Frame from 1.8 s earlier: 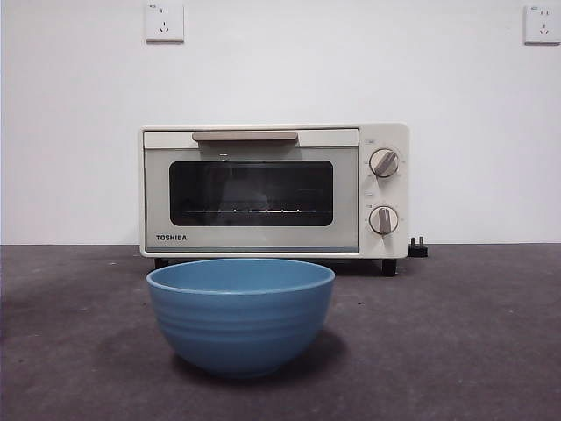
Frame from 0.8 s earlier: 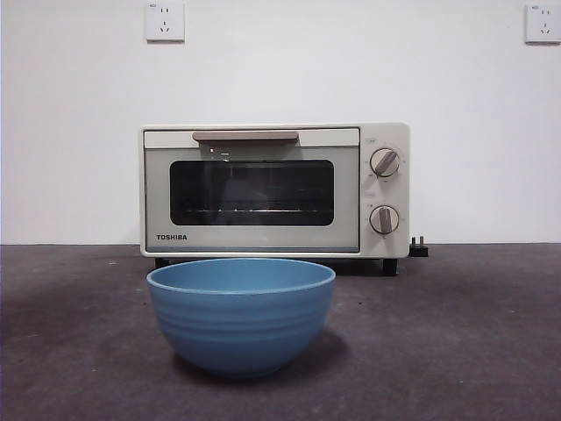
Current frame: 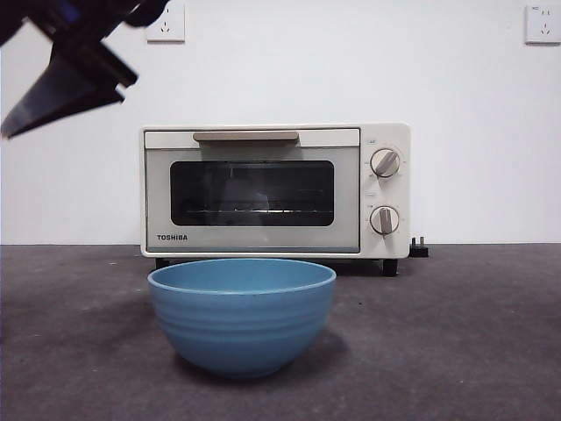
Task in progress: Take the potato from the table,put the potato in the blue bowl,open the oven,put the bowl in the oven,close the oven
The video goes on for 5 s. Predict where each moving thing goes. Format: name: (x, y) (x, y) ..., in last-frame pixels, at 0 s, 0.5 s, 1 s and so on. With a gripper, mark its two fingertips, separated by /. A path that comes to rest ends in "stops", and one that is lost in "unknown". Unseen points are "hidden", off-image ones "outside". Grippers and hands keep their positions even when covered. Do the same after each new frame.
brown potato: hidden hidden hidden hidden (140, 140) (207, 79) (249, 113) (246, 229) (241, 295) (240, 305) (240, 305)
right gripper: (0, 118)/(4, 135) outside outside outside (111, 153)/(180, 155) (181, 82)/(252, 93) (216, 120)/(296, 131) (203, 248)/(293, 248) (175, 256)/(293, 270) outside outside

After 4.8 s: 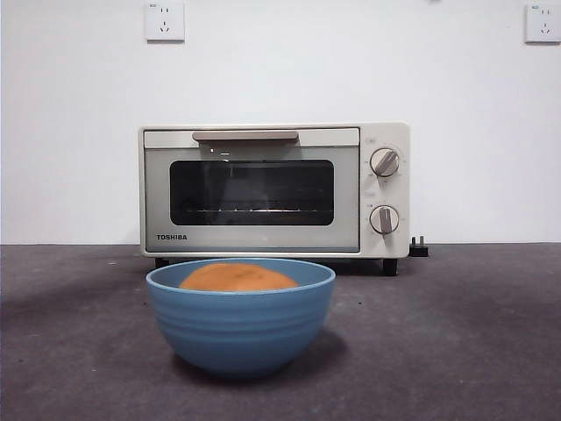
oven door with glass window: (252, 190) (252, 190) (252, 190) (252, 190) (248, 191) (245, 196) (239, 236) (239, 253) (238, 259) stops
left gripper: outside (213, 72)/(217, 68) (225, 111)/(229, 108) (225, 126)/(229, 123) (231, 143)/(236, 139) (227, 158)/(231, 155) (174, 247)/(179, 244) (169, 260)/(174, 257) (130, 193)/(138, 189) outside outside
right gripper: outside outside outside outside outside outside outside outside outside (380, 128)/(448, 167) (340, 192)/(424, 229)

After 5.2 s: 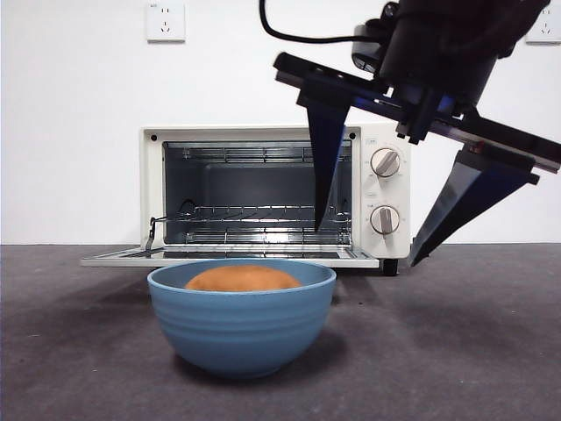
brown potato: (242, 306) (242, 305) (239, 251) (241, 143) (258, 157) (281, 177) (293, 183) (290, 188) stops
blue bowl: (241, 315) (244, 314) (242, 261) (242, 150) (258, 163) (281, 183) (294, 188) (291, 192) stops
right gripper: (316, 231)/(410, 266) (310, 282)/(373, 309) (317, 259)/(325, 273) (302, 160)/(305, 168) (300, 170)/(305, 176) (313, 186)/(317, 192) (321, 186)/(330, 195) (314, 187)/(327, 196) (311, 178)/(325, 187) (314, 141)/(329, 150) (328, 58)/(348, 66)

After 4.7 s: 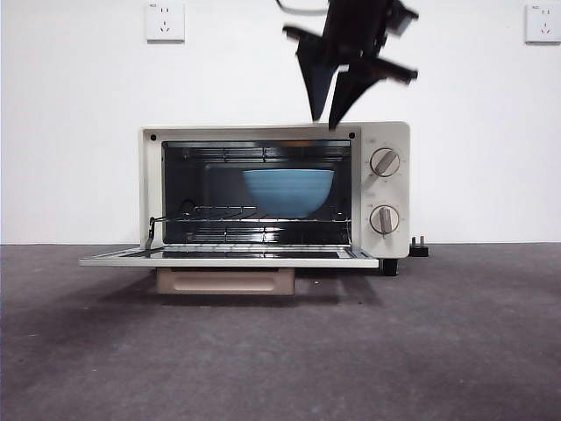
blue bowl: (288, 192) (288, 192) (288, 192) (288, 192) (288, 192) (288, 192) (289, 190) (290, 182) (290, 176) (291, 180) (291, 186)
oven door with glass window: (238, 259) (238, 259) (238, 259) (238, 259) (238, 259) (238, 259) (238, 253) (241, 228) (246, 194) (250, 189) (252, 190)
left gripper: outside outside (64, 123)/(71, 118) (62, 234)/(68, 229) (75, 290)/(80, 285) (84, 288)/(87, 284) (93, 278)/(97, 275) (111, 241)/(114, 238) (141, 176)/(144, 173) (145, 148)/(148, 144) (152, 125)/(155, 121)
right gripper: (316, 121)/(331, 130) (336, 20)/(358, 28) outside outside outside outside outside outside outside outside outside

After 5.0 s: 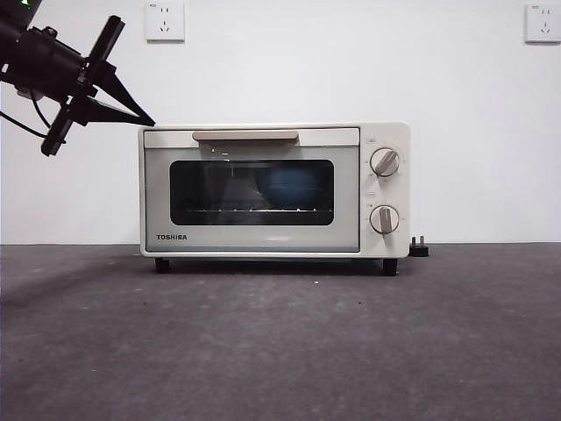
left gripper: (152, 126)/(155, 123) (155, 88)/(158, 85) (157, 63)/(160, 60) outside outside outside outside outside outside outside outside

